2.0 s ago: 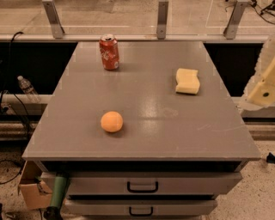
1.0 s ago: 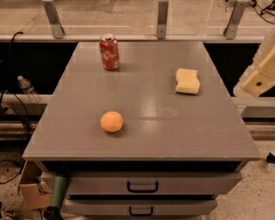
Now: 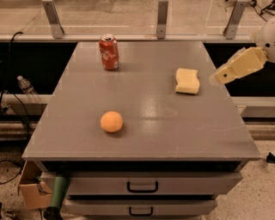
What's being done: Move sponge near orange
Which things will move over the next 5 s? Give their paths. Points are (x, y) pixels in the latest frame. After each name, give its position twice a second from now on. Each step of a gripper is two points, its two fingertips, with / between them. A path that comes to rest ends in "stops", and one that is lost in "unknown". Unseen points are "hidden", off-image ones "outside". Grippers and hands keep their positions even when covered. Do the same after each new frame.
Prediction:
yellow sponge: (188, 81) (188, 81) (188, 81) (188, 81) (188, 81) (188, 81) (188, 81) (188, 81) (188, 80) (188, 77) (186, 74)
robot gripper with yellow fingers: (211, 80)/(250, 36) (204, 79)/(245, 37) (193, 81)/(229, 44) (189, 89)/(225, 55) (185, 94)/(220, 64) (184, 95)/(216, 67) (181, 98)/(213, 71) (183, 96)/(205, 77) (187, 90)/(190, 85) (189, 87)/(191, 82) (190, 86)/(193, 78)

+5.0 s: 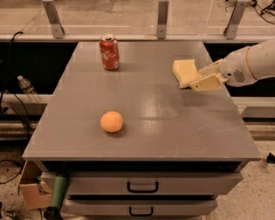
yellow sponge: (186, 74) (184, 81) (177, 93) (161, 98) (152, 102) (146, 106) (140, 109) (139, 110) (137, 113) stops
robot gripper with yellow fingers: (190, 86)/(193, 78) (191, 93)/(193, 82) (186, 105)/(186, 91) (170, 110)/(171, 95) (161, 114)/(162, 99) (156, 117)/(156, 102) (150, 120)/(150, 105) (148, 121)/(149, 106) (147, 124)/(147, 107) (151, 134)/(149, 97) (163, 140)/(161, 89)

